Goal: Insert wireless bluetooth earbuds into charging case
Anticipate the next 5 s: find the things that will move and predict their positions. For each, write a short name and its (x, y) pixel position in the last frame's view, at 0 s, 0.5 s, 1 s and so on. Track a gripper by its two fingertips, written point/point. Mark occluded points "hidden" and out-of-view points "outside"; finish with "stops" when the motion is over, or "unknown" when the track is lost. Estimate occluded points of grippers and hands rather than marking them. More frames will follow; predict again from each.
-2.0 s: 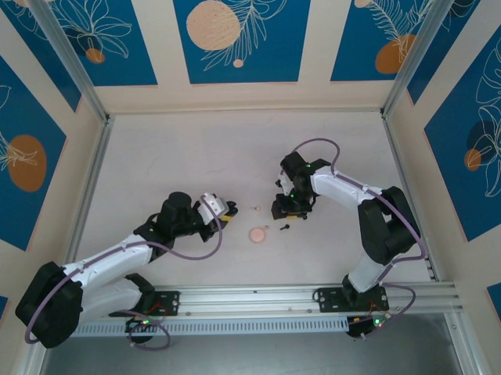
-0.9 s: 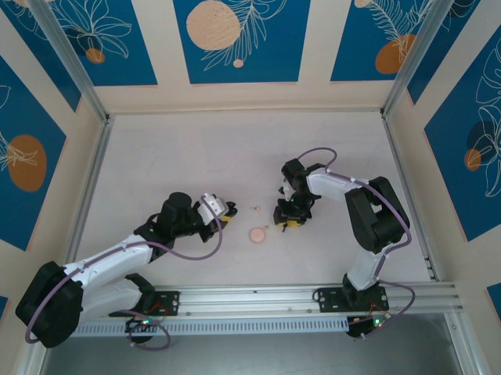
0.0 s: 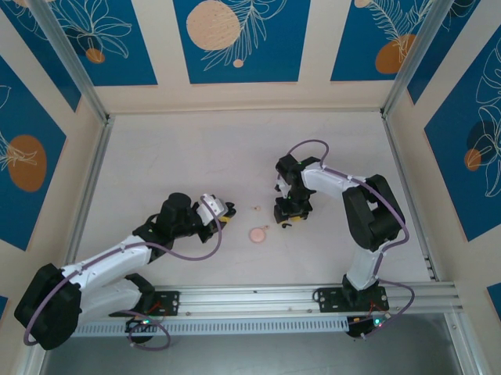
robot's right gripper: (286, 221)/(297, 219) (284, 228)/(295, 226) (285, 224)/(296, 223) (285, 218)/(296, 216) (287, 217)/(298, 214) (288, 219)/(297, 213) (286, 226)/(294, 220) (285, 227)/(292, 221) (287, 224)/(291, 221) (284, 216)/(288, 214) (285, 208)/(289, 205)

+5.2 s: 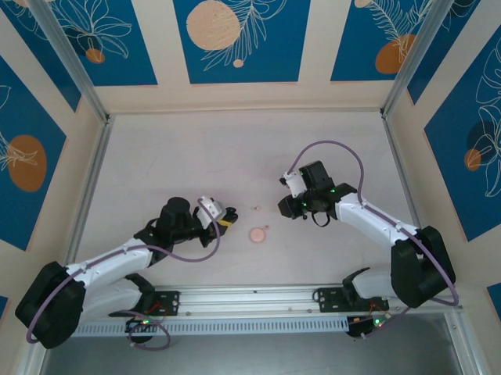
black earbud: hidden hidden hidden (255, 204) (245, 210) (240, 211) (237, 211) stops
robot's right gripper: (285, 206)/(289, 204) (284, 202)/(288, 200) (278, 195)/(282, 193) (258, 202)/(260, 199) (244, 214)/(246, 210) (240, 211)/(242, 207) (239, 211)/(241, 207) (239, 212)/(240, 208) stops

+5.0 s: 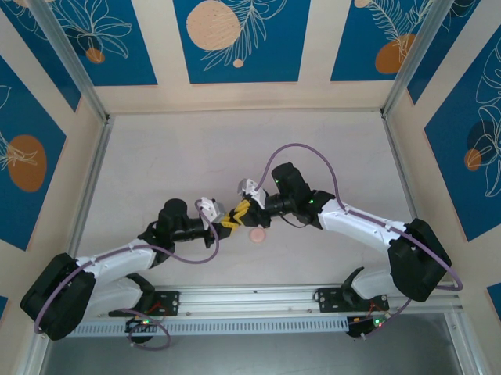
black charging case: (236, 216) (236, 215) (236, 218) (235, 220) (235, 223) (233, 224) (231, 226) stops
black earbud: (235, 213) (235, 213) hidden hidden hidden (285, 227) stops
robot's left gripper: (237, 221)/(238, 224) (237, 220)/(238, 223) (238, 218)/(239, 221) (237, 220)/(239, 223) (235, 227)/(236, 231) (232, 228)/(233, 232) (230, 230)/(231, 234) stops
robot's right gripper: (237, 214)/(238, 210) (237, 214)/(238, 210) (237, 212)/(238, 208) (254, 196)/(256, 192) (276, 215)/(280, 215) (285, 225)/(289, 225) (286, 228)/(293, 228) (286, 220)/(298, 218) (286, 219)/(300, 216) (285, 222)/(298, 218) (283, 227)/(295, 223)

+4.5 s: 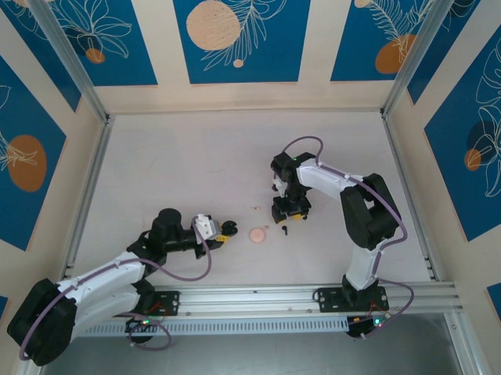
black charging case: (229, 228) (229, 228) (229, 227) (230, 227) (232, 227) (239, 223) (244, 219) stops
black earbud: (285, 230) (285, 230) (285, 230) hidden hidden hidden (254, 209) (243, 215) stops
robot's left gripper: (228, 233)/(229, 236) (228, 231)/(229, 235) (228, 231)/(229, 235) (228, 231)/(229, 235) (229, 232)/(230, 236) (238, 228)/(238, 231) (244, 224)/(245, 227) stops
robot's right gripper: (285, 221)/(298, 218) (283, 227)/(295, 223) (285, 229)/(293, 226) (287, 228)/(292, 226) (288, 225)/(291, 223) (276, 207)/(279, 205) (256, 204)/(258, 201) (246, 212)/(248, 208) stops

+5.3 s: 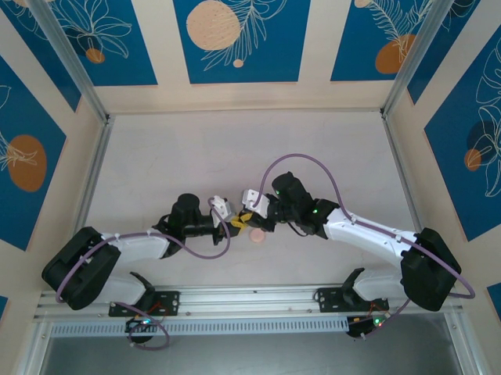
robot's right gripper: (245, 214)/(247, 210) (245, 216)/(246, 209) (246, 216)/(250, 204) (262, 205)/(267, 197) (292, 211)/(302, 210) (299, 220)/(309, 221) (300, 216)/(311, 217) (302, 213)/(314, 213) (302, 214)/(313, 211) (302, 216)/(312, 214) (301, 218)/(310, 217)

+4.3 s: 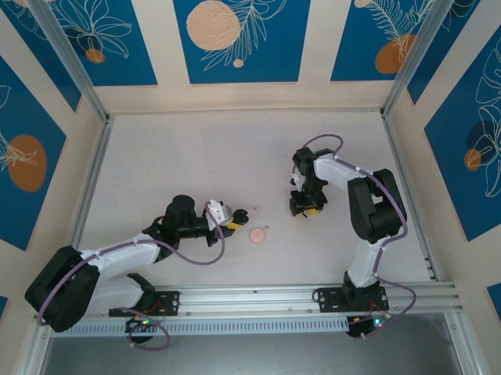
black earbud: (303, 213) (303, 214) (302, 214) (302, 214) (302, 214) (303, 215) (300, 210) hidden hidden hidden (251, 208)
robot's right gripper: (302, 215)/(313, 213) (301, 218)/(310, 217) (302, 218)/(312, 217) (303, 213)/(312, 212) (304, 214)/(311, 213) (306, 214)/(311, 213) (302, 210)/(306, 209) (296, 203)/(300, 202) (282, 198)/(285, 198) (268, 197)/(271, 196) (255, 200)/(258, 199)

